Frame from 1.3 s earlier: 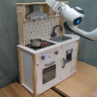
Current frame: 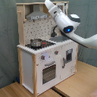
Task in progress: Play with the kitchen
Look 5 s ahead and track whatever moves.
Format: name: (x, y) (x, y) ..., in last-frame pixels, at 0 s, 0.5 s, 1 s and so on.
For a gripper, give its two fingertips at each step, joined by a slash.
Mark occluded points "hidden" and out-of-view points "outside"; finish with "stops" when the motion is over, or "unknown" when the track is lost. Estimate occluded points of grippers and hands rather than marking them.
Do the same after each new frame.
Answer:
gripper: outside/(52, 6) (49, 0)/(53, 8) (50, 1)/(53, 9) (51, 2)/(53, 11) (53, 3)/(54, 12) (53, 6)/(53, 10) (52, 8)/(52, 8) (50, 9)/(50, 9) (54, 9)/(54, 9) (52, 9)/(52, 9) (54, 7)/(54, 7)

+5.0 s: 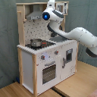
white toy microwave door: (62, 9) (63, 9) (64, 9) (65, 9) (66, 10) (68, 10) (69, 10) (70, 10) (72, 9) (72, 9) (73, 9)
gripper: (54, 7)/(54, 7) (59, 8)/(59, 8) (62, 8)/(62, 8) (65, 9)/(65, 9) (67, 9)/(67, 9) (69, 9)/(69, 9) (71, 8)/(71, 8) (73, 9)/(73, 9) (74, 10)/(74, 10) (75, 9)/(75, 9) (73, 8)/(73, 9)

